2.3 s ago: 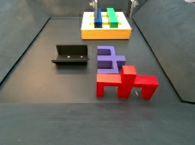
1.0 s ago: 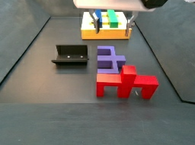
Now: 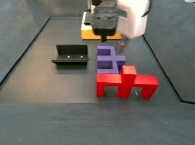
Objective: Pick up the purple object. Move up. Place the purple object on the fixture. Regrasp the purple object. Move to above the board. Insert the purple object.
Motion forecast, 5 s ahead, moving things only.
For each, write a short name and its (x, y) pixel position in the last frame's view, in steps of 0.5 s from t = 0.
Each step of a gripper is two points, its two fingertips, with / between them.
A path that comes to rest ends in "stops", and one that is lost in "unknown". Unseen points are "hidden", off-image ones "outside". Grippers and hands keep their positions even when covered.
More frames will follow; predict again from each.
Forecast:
purple three-pronged block: (109, 61) (109, 61) (109, 61) (109, 61) (109, 61) (108, 60) (108, 60) (107, 58) (107, 55) (105, 49) (101, 43)
gripper: (103, 41)/(118, 51) (107, 47)/(114, 59) (116, 49)/(118, 62) (121, 54)/(123, 67) (119, 56)/(120, 69) (117, 58)/(118, 64) (116, 59)/(117, 65) (117, 58)/(118, 64) (117, 51)/(118, 57) (119, 46)/(120, 52) (110, 39)/(111, 44)

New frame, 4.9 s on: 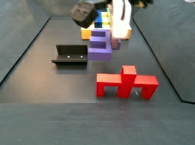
purple three-pronged block: (103, 45) (97, 40) (92, 38) (90, 33) (89, 28) (87, 22) (85, 20) (82, 20) (81, 24) (78, 31) (75, 37)
gripper: (112, 41)/(113, 46) (105, 35)/(107, 40) (99, 30)/(103, 34) (94, 24)/(99, 29) (91, 15)/(98, 20) (88, 10)/(97, 15) (85, 8)/(95, 13) (79, 6)/(90, 10) (76, 13)/(87, 15) (73, 23)/(84, 23) (69, 28)/(79, 27)

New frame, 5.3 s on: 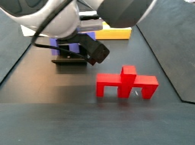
purple three-pronged block: (73, 41) (68, 45) (70, 48) (71, 49) stops
gripper: (66, 30)/(76, 29) (60, 35)/(70, 35) (66, 38)/(76, 38) (59, 37)/(82, 38) (58, 32)/(80, 32) (57, 30)/(79, 29) (56, 31)/(79, 28) (57, 30)/(81, 27) (56, 24)/(79, 23) (54, 29)/(76, 28) (56, 35)/(78, 34)

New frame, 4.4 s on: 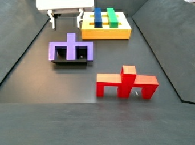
purple three-pronged block: (71, 49) (71, 49) (71, 49) (71, 49) (71, 49) (71, 49) (70, 49) (71, 49) (68, 44) hidden hidden
gripper: (55, 29)/(77, 28) (56, 34)/(78, 33) (58, 38)/(79, 37) (58, 38)/(79, 37) (59, 39)/(80, 40) (66, 41)/(76, 41) (66, 41)/(76, 41) (66, 40)/(76, 41) (66, 40)/(76, 40) outside outside

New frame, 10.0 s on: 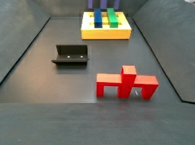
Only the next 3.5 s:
purple three-pronged block: (104, 2) (104, 3) (105, 4) (105, 5) (106, 7) (105, 8) stops
gripper: outside outside outside outside outside/(109, 0) (101, 1)/(108, 2) (101, 2)/(108, 2) (101, 4)/(108, 4)

